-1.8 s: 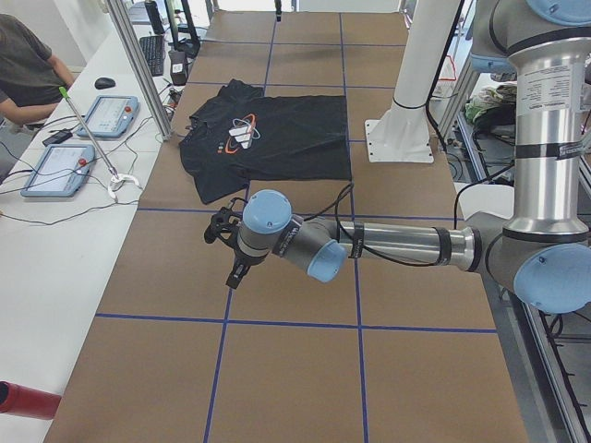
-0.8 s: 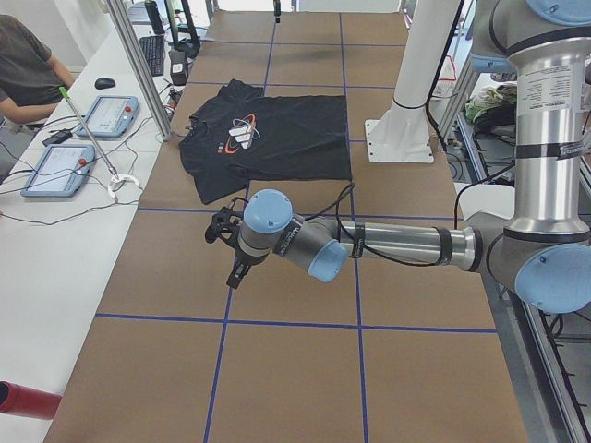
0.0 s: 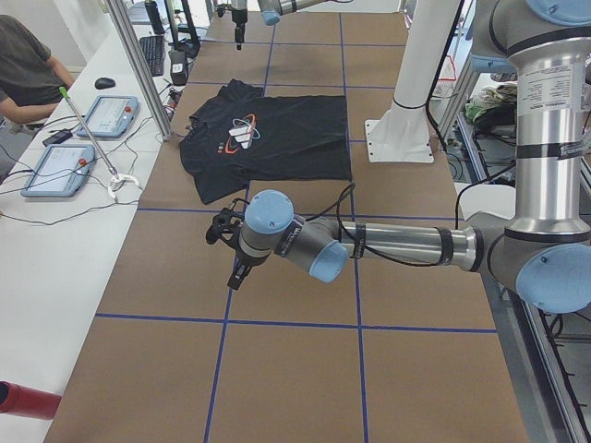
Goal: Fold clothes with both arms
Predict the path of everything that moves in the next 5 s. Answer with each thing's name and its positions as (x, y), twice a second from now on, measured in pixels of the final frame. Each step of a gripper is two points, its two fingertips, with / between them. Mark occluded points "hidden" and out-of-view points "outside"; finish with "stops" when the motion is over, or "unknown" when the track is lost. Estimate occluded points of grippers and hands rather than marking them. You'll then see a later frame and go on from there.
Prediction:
robot's left gripper: (236, 281)/(253, 253) (236, 281)/(253, 253) (236, 280)/(253, 252) (236, 280)/(253, 253) (236, 280)/(253, 253) (236, 280)/(252, 253) (236, 281)/(253, 253) (235, 278)/(252, 250) (225, 253)/(242, 227) (220, 225)/(235, 200) (207, 205)/(219, 182)
robot's right gripper: (243, 48)/(245, 41) (235, 65)/(238, 58) (235, 78)/(238, 70) (233, 81)/(235, 74) (234, 83)/(236, 76) (235, 84)/(236, 79) (234, 80)/(234, 80) (239, 71)/(239, 71) (239, 85)/(239, 85) (233, 101)/(233, 101) (232, 109)/(232, 109)

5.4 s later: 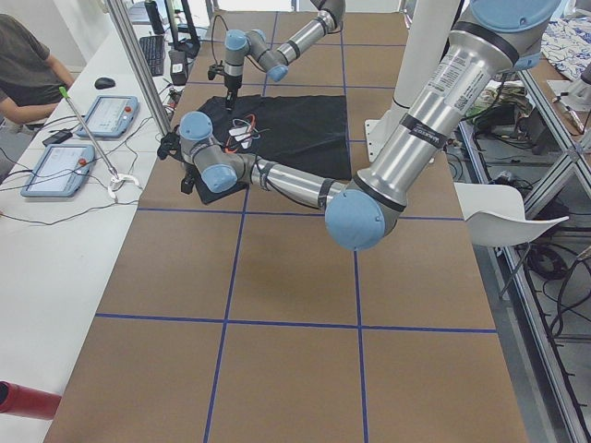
robot's left gripper: (191, 191)/(202, 170) (190, 191)/(201, 171) (192, 194)/(202, 176) (202, 197)/(210, 183) (203, 203)/(210, 191) (204, 206)/(210, 195) (204, 206)/(209, 195) (204, 205)/(209, 194) (205, 205)/(209, 196) (207, 201)/(207, 201) (208, 186)/(208, 185)
robot's right gripper: (231, 113)/(233, 110) (231, 110)/(236, 102) (252, 92)/(255, 86) (260, 85)/(263, 79) stops

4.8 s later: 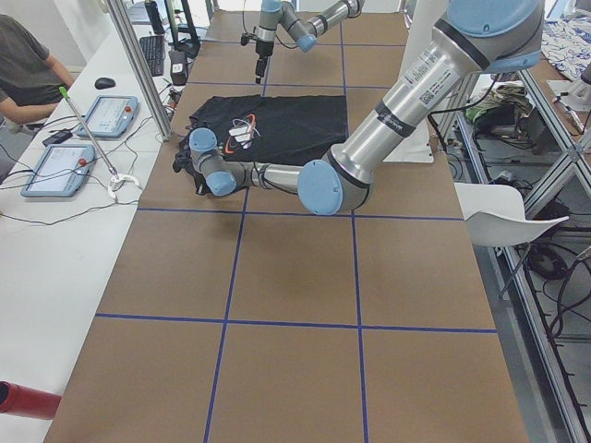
robot's left gripper: (207, 194)/(208, 194) (209, 172)/(209, 171) (214, 153)/(214, 153) (212, 142)/(212, 142) (210, 138)/(210, 138) (210, 138)/(210, 132) (222, 125)/(222, 105) (244, 133)/(246, 111) (251, 136)/(252, 113) stops
robot's right gripper: (259, 84)/(262, 78) (258, 82)/(261, 76) (257, 81)/(261, 75) (258, 82)/(262, 75) (258, 82)/(262, 75) (258, 81)/(262, 75) (258, 80)/(263, 74) (268, 74)/(277, 70) (295, 85)/(307, 82) (323, 96)/(335, 90) (329, 95)/(339, 90)

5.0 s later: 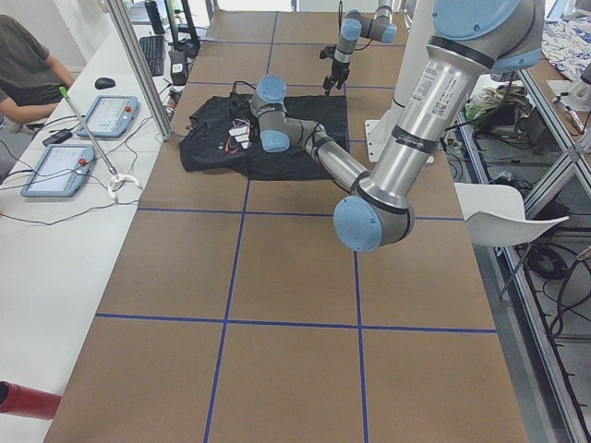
robot's left gripper: (251, 137)/(252, 114) (251, 138)/(252, 115) (251, 139)/(252, 116) (251, 140)/(252, 117) (251, 142)/(252, 119) (250, 143)/(251, 120) (252, 145)/(252, 122) (282, 145)/(279, 124) (327, 159)/(320, 140) (351, 172)/(343, 155) (362, 175)/(354, 161)
robot's right gripper: (328, 95)/(339, 90) (334, 98)/(343, 92) (339, 99)/(348, 93) (343, 100)/(351, 95) (343, 100)/(351, 95) (345, 99)/(348, 97) (346, 96)/(346, 96) (348, 90)/(348, 90) (351, 87)/(352, 87) stops

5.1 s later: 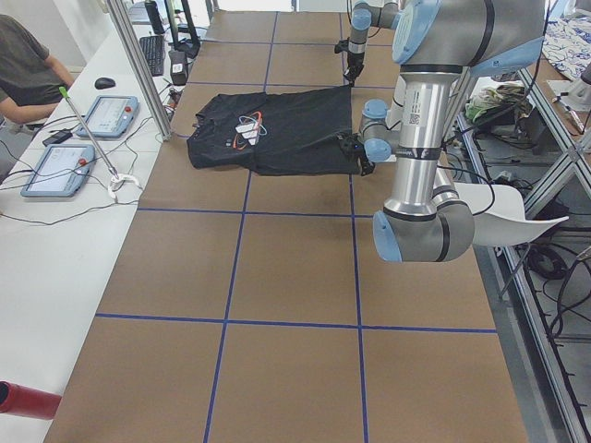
black printed T-shirt: (276, 133) (276, 133) (276, 133) (276, 133) (276, 133) (276, 132) (276, 130) (274, 130) (269, 130) (261, 131) (252, 131)
robot's left gripper: (363, 175)/(355, 161) (361, 174)/(355, 162) (360, 174)/(353, 163) (360, 175)/(354, 165) (357, 170)/(357, 169) (356, 161)/(356, 161) (359, 150)/(359, 150) (360, 132)/(360, 132) (318, 117)/(318, 117) (269, 130)/(268, 129) (238, 144)/(238, 143)
robot's right gripper: (352, 87)/(352, 87) (352, 87)/(352, 87) (352, 87)/(352, 87) (352, 86)/(352, 86) (352, 87)/(352, 87) (352, 86)/(352, 86) (353, 83)/(353, 83) (359, 76)/(359, 76) (339, 67)/(339, 67) (294, 65)/(294, 65) (260, 70)/(260, 70)

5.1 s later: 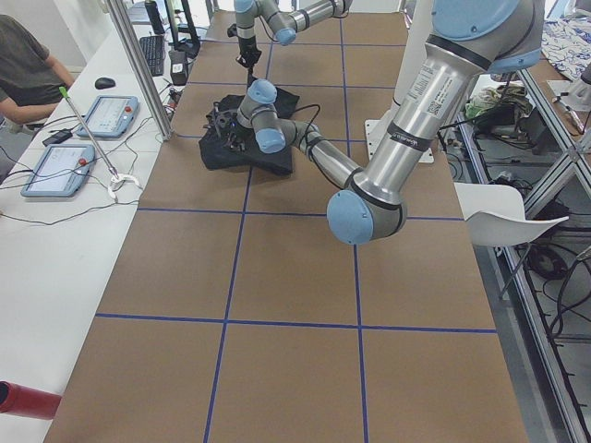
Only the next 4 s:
black printed T-shirt: (250, 131) (249, 133) (249, 134) (248, 135) (248, 135) (248, 135) (248, 135) (265, 130) (287, 125)
robot's left gripper: (233, 146)/(233, 146) (211, 163)/(210, 161) (208, 170)/(204, 156) (209, 158)/(205, 143) (211, 158)/(206, 142) (211, 158)/(206, 142) (211, 159)/(207, 143) (212, 159)/(208, 143) (215, 156)/(211, 139)
robot's right gripper: (255, 72)/(255, 72) (239, 82)/(240, 82) (229, 87)/(236, 84) (246, 83)/(261, 79) (274, 89)/(289, 88) (283, 96)/(297, 95) (288, 100)/(297, 99) (298, 94)/(298, 94) (332, 89)/(333, 89)

